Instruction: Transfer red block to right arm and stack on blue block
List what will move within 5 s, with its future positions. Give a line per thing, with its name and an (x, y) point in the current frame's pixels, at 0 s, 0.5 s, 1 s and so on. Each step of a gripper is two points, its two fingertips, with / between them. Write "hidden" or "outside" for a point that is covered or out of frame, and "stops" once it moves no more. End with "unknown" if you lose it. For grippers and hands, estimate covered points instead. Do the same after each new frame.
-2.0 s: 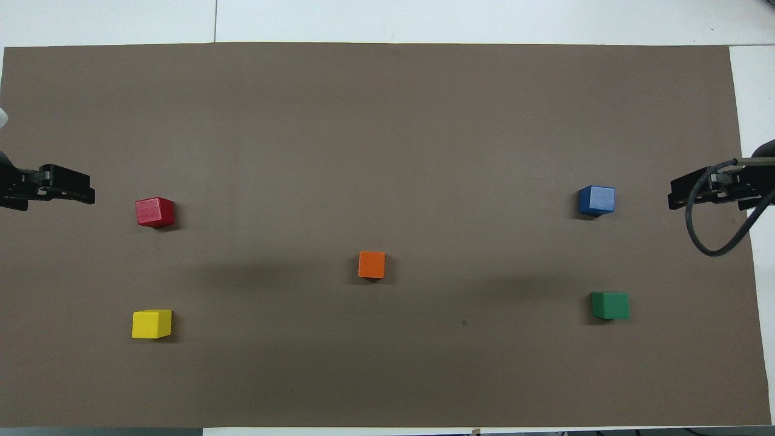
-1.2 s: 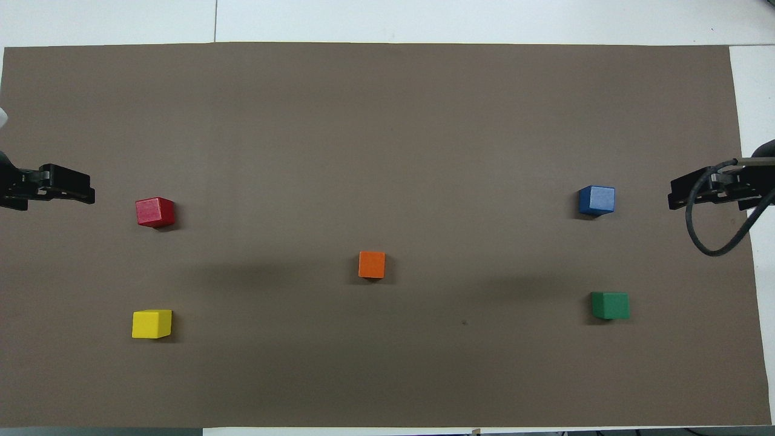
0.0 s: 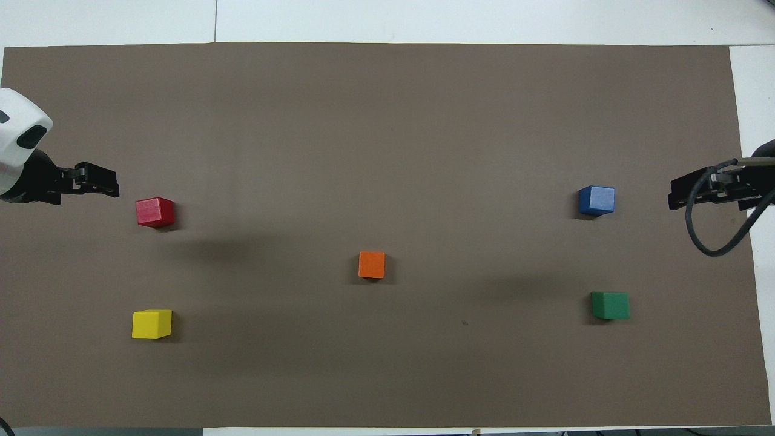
red block: (155, 212) (155, 212) (155, 212) (155, 212) (155, 212) (158, 209) (193, 194) (252, 175) (334, 168) (378, 168) (389, 172)
robot's left gripper: (113, 189)/(57, 197) (138, 196)/(88, 203) (158, 204)/(112, 210) (170, 207)/(126, 213) (169, 210)/(143, 214) (172, 200)/(150, 213) (204, 177)/(194, 206) (261, 156)/(259, 191) (342, 144)/(349, 179) (381, 149)/(394, 181) (390, 152)/(403, 185)
robot's right gripper: (740, 203)/(674, 202) (740, 203)/(674, 202) (740, 203)/(674, 202) (737, 194)/(672, 196) (653, 179)/(610, 179) (561, 180)/(550, 173) (502, 182)/(518, 165) (475, 183)/(505, 165) (448, 187)/(486, 170) (403, 195)/(439, 179) (393, 193)/(423, 178)

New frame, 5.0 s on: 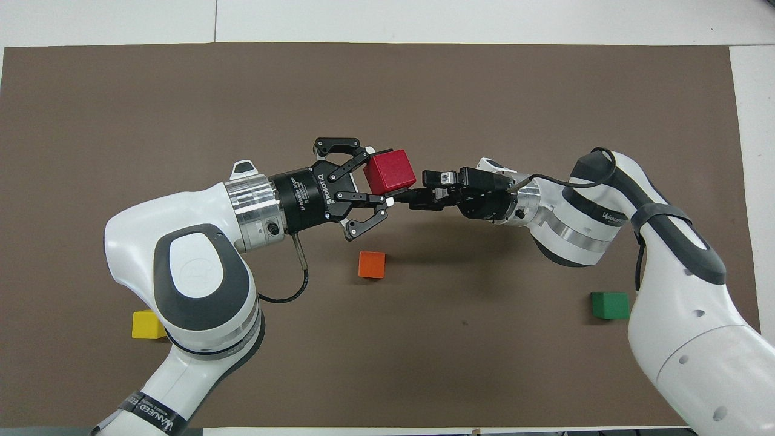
red block: (389, 172) (402, 184) (400, 189) (398, 190) (398, 186) (412, 179) (471, 163) (549, 160) (613, 161) (626, 166) (617, 178)
robot's left gripper: (390, 152)/(403, 185) (404, 165)/(416, 197) (401, 171)/(413, 203) (399, 171)/(412, 202) (378, 155)/(400, 209) (299, 160)/(314, 214) (208, 192)/(201, 244) (163, 211)/(125, 243) (116, 220)/(63, 238) (99, 226)/(41, 240) (81, 217)/(20, 232)
robot's right gripper: (393, 193)/(423, 178) (386, 193)/(412, 179) (384, 189)/(401, 179) (384, 188)/(398, 179) (384, 183)/(397, 175) (390, 173)/(400, 165) (451, 157)/(450, 147) (556, 153)/(541, 146) (628, 159)/(601, 158) (637, 154)/(609, 153) (628, 170)/(601, 169)

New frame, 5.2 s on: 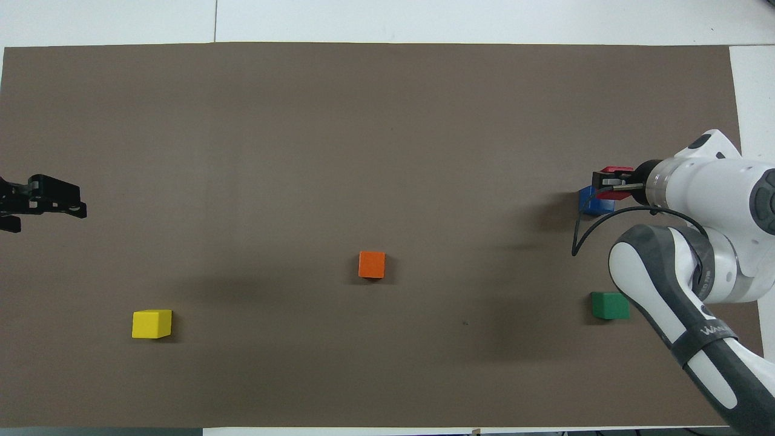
red block: (615, 183) (614, 197) stops
robot's left gripper: (78, 210)/(16, 224) (83, 216)/(20, 229) (83, 216)/(20, 229) (86, 214)/(23, 227) (92, 214)/(29, 226) (91, 206)/(28, 217) (100, 190)/(35, 199) (95, 191)/(30, 201) stops
robot's right gripper: (625, 176)/(598, 176) (623, 190)/(597, 190) (626, 194)/(600, 193) (625, 192)/(599, 191) (623, 191)/(597, 190) (623, 189)/(597, 188) (623, 189)/(596, 188) (632, 194)/(588, 193) (667, 187)/(616, 184) (714, 193)/(654, 190) (718, 192)/(656, 189)

